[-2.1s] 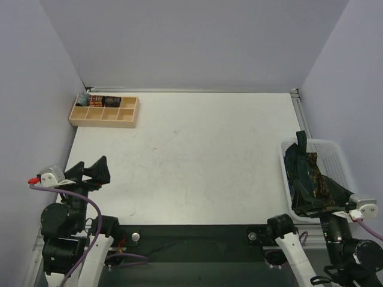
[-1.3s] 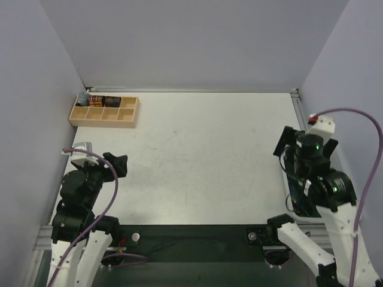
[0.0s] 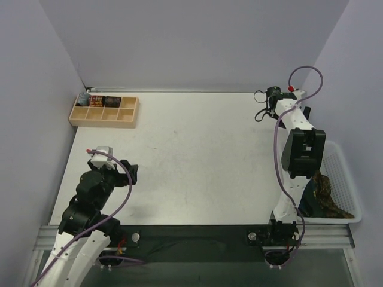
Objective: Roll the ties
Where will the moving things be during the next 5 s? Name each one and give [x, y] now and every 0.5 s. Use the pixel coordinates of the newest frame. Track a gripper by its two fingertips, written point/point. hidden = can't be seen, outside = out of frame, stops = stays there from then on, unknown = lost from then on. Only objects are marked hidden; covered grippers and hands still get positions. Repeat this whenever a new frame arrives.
dark green tie: [299, 169] [299, 169] [299, 169] [297, 161] [272, 138] [213, 136] [164, 122] [171, 118] [203, 141] [208, 149] [210, 151]
robot's left gripper: [116, 164]/[137, 165] [117, 165]/[138, 165] [117, 165]/[138, 165] [117, 165]/[138, 165] [114, 164]/[135, 164] [110, 164]/[131, 162] [108, 164]/[130, 162] [108, 164]/[130, 162] [122, 167]/[142, 164] [152, 148]/[170, 142] [167, 142]/[182, 136]
robot's right gripper: [293, 129]/[306, 133] [296, 132]/[304, 134] [300, 133]/[301, 133] [293, 118]/[294, 118] [233, 89]/[233, 89] [151, 84]/[151, 84] [145, 62]/[146, 62] [227, 72]/[228, 72] [257, 129]/[257, 129] [263, 152]/[263, 152] [254, 175]/[254, 175]

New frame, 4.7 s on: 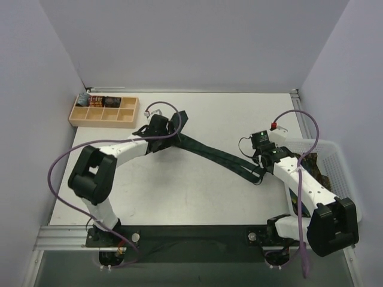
dark green tie: [211, 152] [210, 150] [211, 151] [214, 154] [203, 149] [177, 138] [163, 137] stops
robot's left gripper: [163, 146]/[179, 140] [173, 134]/[186, 129] [182, 118]/[198, 115] [158, 128]/[177, 127] [142, 160]/[162, 160] [130, 164]/[151, 163] [110, 183]/[127, 169] [118, 187]/[130, 175] [115, 172]/[130, 160] [143, 124]/[162, 122] [171, 110]/[187, 113]
robot's right gripper: [261, 159]/[261, 159] [241, 184]/[242, 184] [210, 186]/[225, 186] [233, 183]/[246, 186] [195, 192]/[206, 193] [163, 162]/[174, 163] [195, 151]/[207, 152] [208, 137]/[219, 140] [221, 117]/[228, 120] [219, 126]/[226, 129] [214, 145]/[225, 149]

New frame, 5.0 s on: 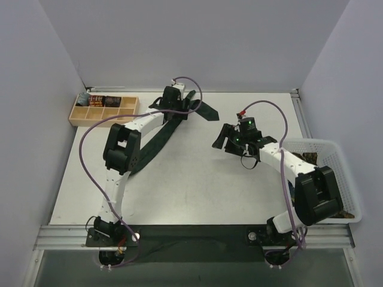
dark green tie: [163, 137] [164, 137] [168, 179] [162, 188] [162, 188] [162, 188] [162, 185] [163, 183] [165, 181] [165, 181] [179, 172]
robot's left gripper: [172, 111]/[187, 114] [177, 117]/[188, 120] [180, 163]/[191, 169] [176, 174]/[187, 180] [176, 174]/[186, 178] [175, 174]/[185, 177] [164, 166]/[177, 168] [144, 162]/[158, 161] [137, 165]/[152, 164] [138, 168]/[153, 166] [140, 168]/[156, 166]
robot's right gripper: [214, 146]/[224, 150] [214, 156]/[225, 159] [221, 149]/[232, 152] [213, 154]/[223, 157] [212, 176]/[221, 175] [210, 174]/[211, 174] [213, 147]/[213, 147] [214, 174]/[216, 172] [221, 170]/[227, 169] [222, 159]/[226, 160] [231, 137]/[235, 139]

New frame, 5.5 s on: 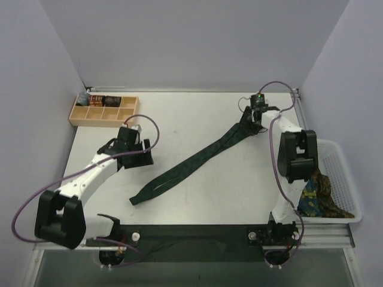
dark green tie: [199, 160] [201, 159] [202, 158] [202, 158] [202, 156] [207, 151] [211, 147] stops
robot's left gripper: [138, 165]/[153, 162] [127, 180]/[143, 176] [126, 182]/[141, 178] [126, 183]/[141, 178] [126, 182]/[141, 178] [126, 182]/[140, 177] [126, 183]/[141, 176] [135, 184]/[145, 178] [142, 176]/[143, 175] [140, 175]/[141, 174] [136, 181]/[137, 180]
robot's right gripper: [239, 129]/[245, 132] [199, 161]/[205, 159] [172, 184]/[176, 179] [174, 184]/[176, 181] [175, 179]/[175, 179] [174, 165]/[174, 165] [178, 164]/[178, 164] [178, 159]/[178, 159] [178, 158]/[178, 158] [178, 154]/[179, 153] [189, 150]/[194, 148]

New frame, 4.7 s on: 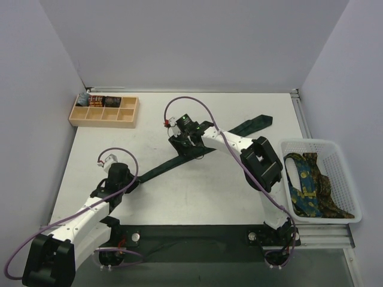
robot's left gripper: [138, 180]/[138, 179] [135, 181]/[136, 180] [135, 182]/[135, 181] [135, 183]/[135, 182] [134, 184]/[135, 183] [134, 184]/[135, 183] [133, 184]/[134, 184] [132, 185]/[133, 184] [130, 184]/[134, 181] [127, 183]/[132, 178] [131, 185]/[132, 184]
robot's right gripper: [181, 155]/[185, 151] [206, 141]/[212, 141] [247, 121]/[251, 122] [247, 121]/[251, 123] [246, 120]/[249, 122] [244, 120]/[247, 122] [246, 121]/[246, 121] [252, 116]/[252, 116] [255, 124]/[255, 124] [256, 126]/[256, 126] [253, 124]/[257, 127]

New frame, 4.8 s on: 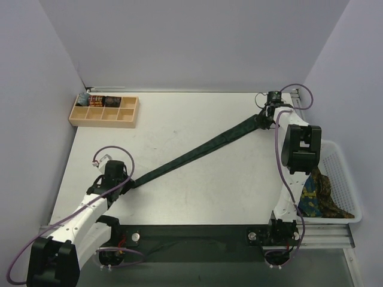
dark green tie: [214, 143] [214, 143] [217, 141] [217, 141] [217, 141] [217, 141] [218, 141] [217, 141] [217, 141] [219, 140] [221, 139]
robot's left gripper: [130, 184]/[133, 181] [131, 185]/[131, 185] [142, 177]/[142, 176] [142, 178]/[142, 178] [142, 178]/[142, 178] [141, 181]/[144, 177] [143, 180]/[143, 180] [143, 180]/[143, 180] [142, 175]/[142, 175] [153, 172]/[153, 172] [156, 168]/[156, 168]
robot's right gripper: [256, 125]/[256, 126] [241, 120]/[249, 125] [177, 144]/[184, 145] [157, 167]/[157, 167] [148, 174]/[148, 174] [149, 175]/[150, 175] [151, 173]/[151, 173] [153, 172]/[154, 172] [155, 173]/[155, 173] stops

